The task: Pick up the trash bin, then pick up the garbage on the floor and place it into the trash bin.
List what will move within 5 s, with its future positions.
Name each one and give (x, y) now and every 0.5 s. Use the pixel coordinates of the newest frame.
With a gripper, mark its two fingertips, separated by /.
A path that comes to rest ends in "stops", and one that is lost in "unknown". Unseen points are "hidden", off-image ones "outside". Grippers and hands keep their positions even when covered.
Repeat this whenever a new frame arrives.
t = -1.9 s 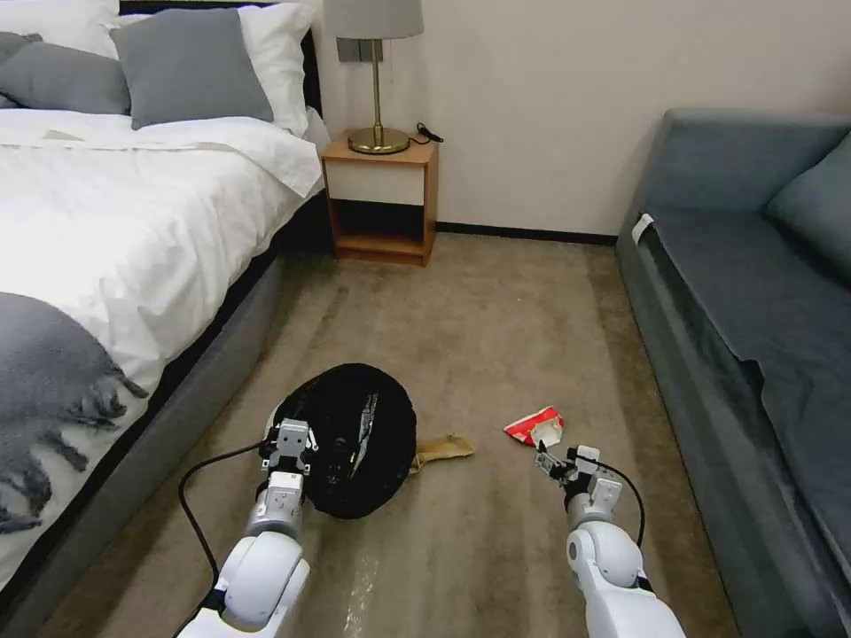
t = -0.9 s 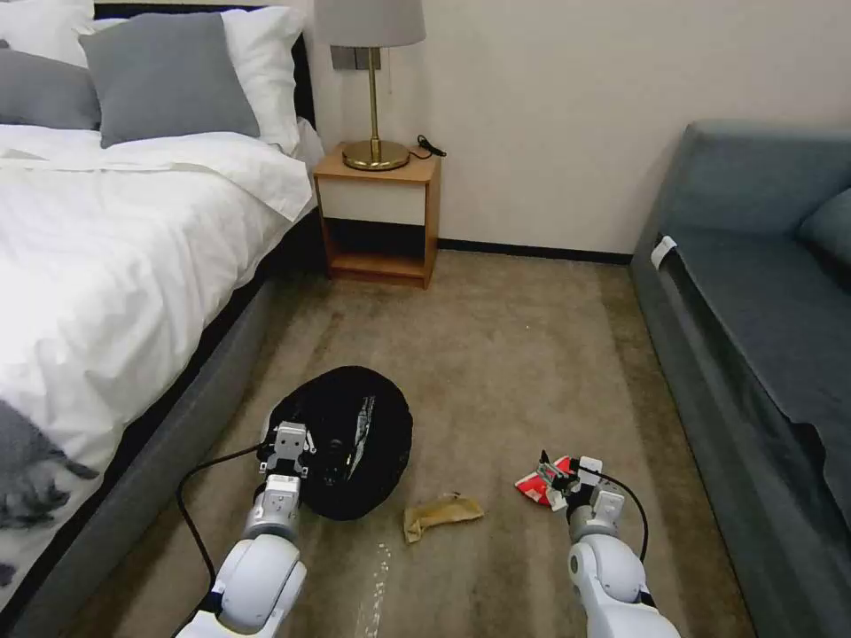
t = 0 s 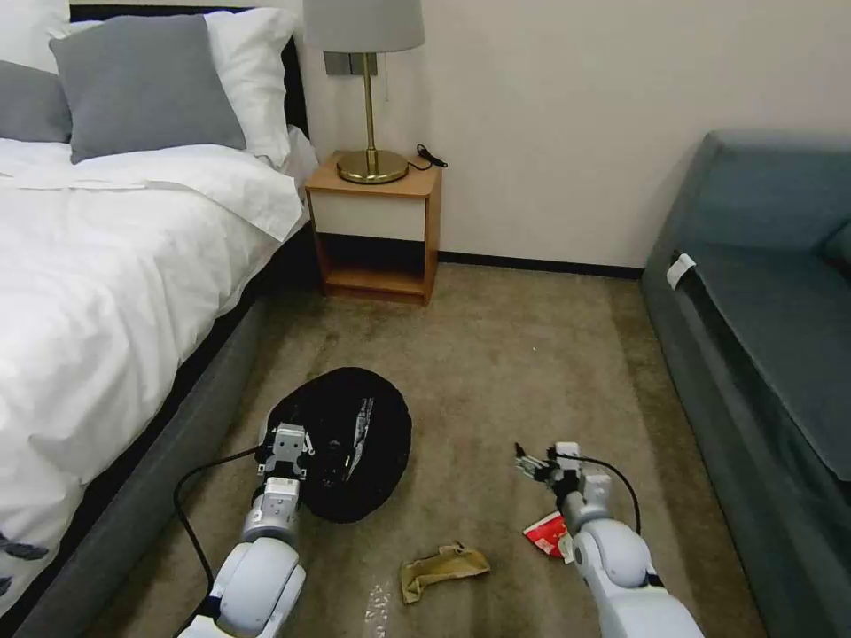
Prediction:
crumpled brown paper bag: (444, 569) (444, 569) (444, 569) (444, 569) (444, 569) (445, 565) (443, 545) (443, 512) (480, 461) (520, 391) (479, 349)
robot's left gripper: (293, 412)/(296, 412) (292, 401)/(295, 401) (299, 410)/(301, 410) (300, 407)/(303, 407) (301, 408)/(304, 408) (299, 406)/(301, 407) (298, 405)/(301, 406) (302, 407)/(304, 408) (291, 407)/(294, 408) (291, 399)/(293, 400) (302, 395)/(304, 396)
robot's right gripper: (563, 447)/(517, 447) (489, 457)/(451, 476) (440, 512)/(408, 546) (435, 541)/(407, 583) (450, 535)/(425, 578) (455, 543)/(440, 568) (457, 551)/(454, 555) (450, 518)/(450, 518) (494, 460)/(494, 460) (539, 392)/(539, 392) (490, 340)/(490, 340)

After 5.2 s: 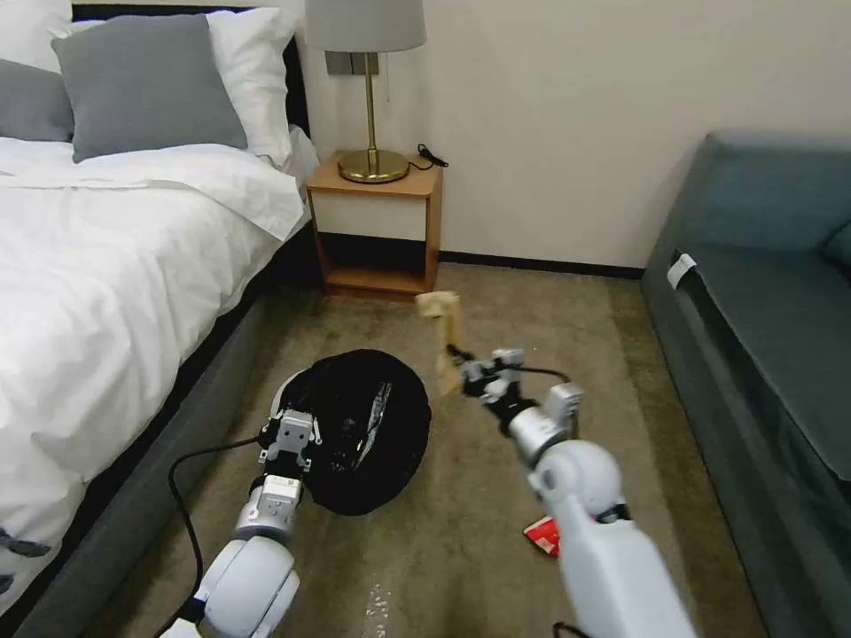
trash bin with black liner: (351, 431) (350, 416) (362, 409) (371, 420) (362, 427) (351, 431) (340, 432) stops
crumpled brown paper bag: (444, 340) (396, 381) (383, 400) (395, 413) (384, 423) (372, 431) (360, 431) (352, 433) stops
robot's left gripper: (304, 391)/(306, 392) (309, 380)/(312, 380) (318, 374)/(321, 374) (326, 383)/(328, 383) (315, 391)/(317, 391) (305, 396)/(307, 397) (298, 400)/(300, 400) stops
robot's right gripper: (443, 354)/(443, 354) (400, 393)/(400, 393) (392, 412)/(392, 412) (418, 411)/(399, 415) (444, 404)/(401, 413) (491, 436)/(447, 444) (536, 486)/(492, 477) (583, 520)/(537, 503) (595, 541)/(548, 522) (600, 539)/(554, 522) (608, 537)/(562, 519)

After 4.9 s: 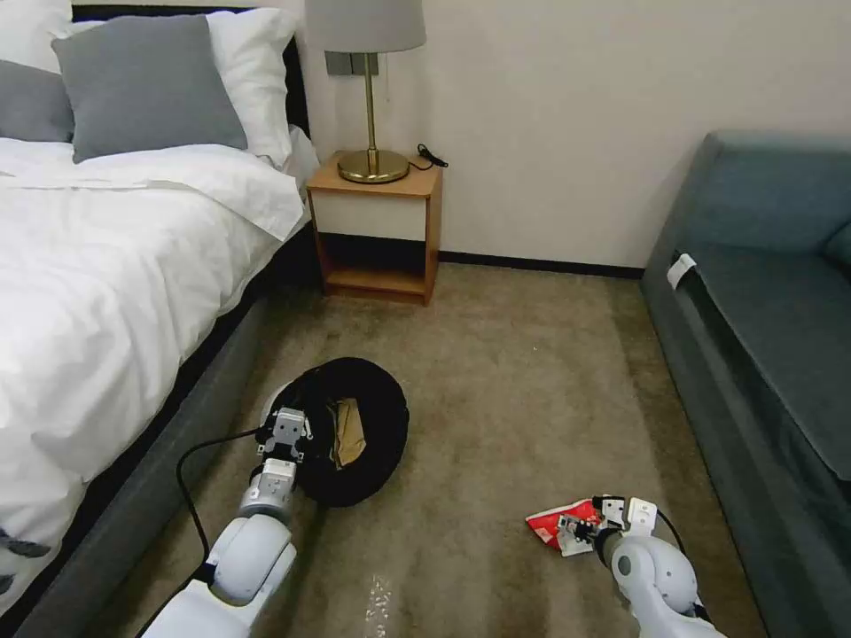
trash bin with black liner: (336, 431) (339, 437) (342, 441) (342, 441) (343, 437) (346, 437) (359, 429) (372, 434) (383, 439) stops
crumpled brown paper bag: (346, 432) (348, 439) (351, 443) (351, 443) (351, 439) (355, 437) (370, 429) (383, 434) (394, 438) stops
red and white wrapper: (565, 526) (564, 526) (565, 526) (562, 525) (565, 524) (556, 482) (504, 396) (449, 404) (404, 414) (401, 432) (392, 448)
robot's left gripper: (295, 397)/(297, 397) (296, 402)/(298, 403) (298, 406)/(300, 406) (298, 406)/(300, 407) (297, 402)/(300, 403) (301, 402)/(303, 403) (315, 393)/(318, 394) (330, 396)/(333, 397) (337, 399)/(340, 400) stops
robot's right gripper: (608, 537)/(562, 519) (598, 542)/(555, 524) (587, 541)/(560, 530) (573, 539)/(573, 538) (576, 537)/(576, 537) (566, 494)/(566, 494) (514, 416)/(514, 416) (447, 401)/(447, 401) (411, 429)/(411, 429) (412, 447)/(412, 447) (426, 446)/(404, 449)

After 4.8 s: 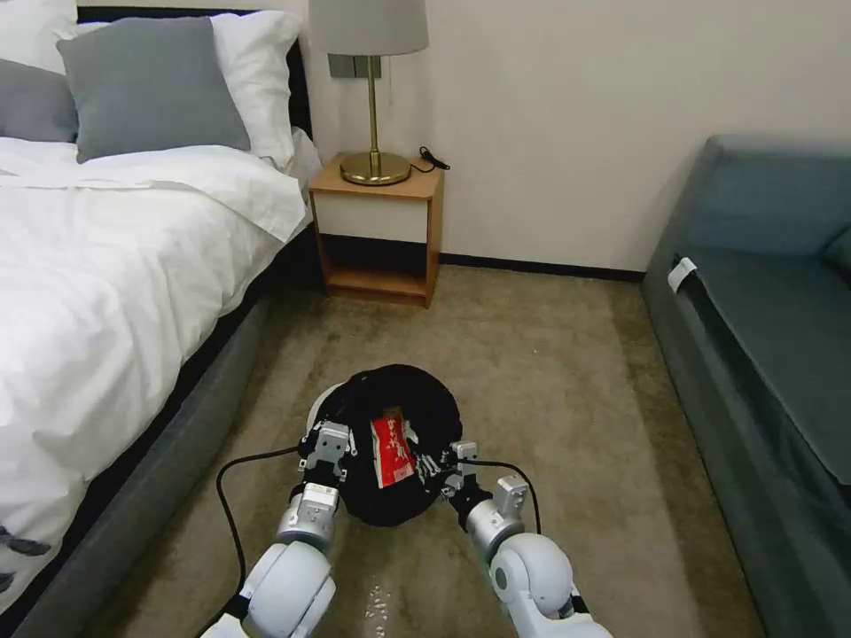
trash bin with black liner: (386, 444) (376, 439) (366, 419) (374, 402) (388, 384) (382, 384) (386, 394) (389, 399) stops
crumpled brown paper bag: (395, 441) (386, 437) (374, 420) (377, 411) (399, 400) (394, 398) (389, 409) stops
red and white wrapper: (395, 449) (387, 445) (378, 427) (384, 416) (406, 397) (383, 394) (370, 408) (370, 413) stops
robot's left gripper: (340, 405)/(342, 406) (334, 401)/(336, 401) (322, 385)/(325, 385) (316, 376)/(318, 376) (336, 373)/(338, 373) (326, 389)/(328, 388) (327, 404)/(331, 400) (306, 405)/(330, 386) (277, 391)/(325, 375) (304, 353)/(363, 361) (307, 363)/(367, 373)
robot's right gripper: (421, 448)/(408, 449) (446, 430)/(412, 431) (493, 407)/(452, 406) (558, 396)/(517, 388) (603, 418)/(560, 406) (625, 426)/(581, 412) (636, 432)/(591, 416) (640, 434)/(594, 417) (646, 434)/(598, 417) (635, 439)/(586, 423) (629, 430)/(578, 415)

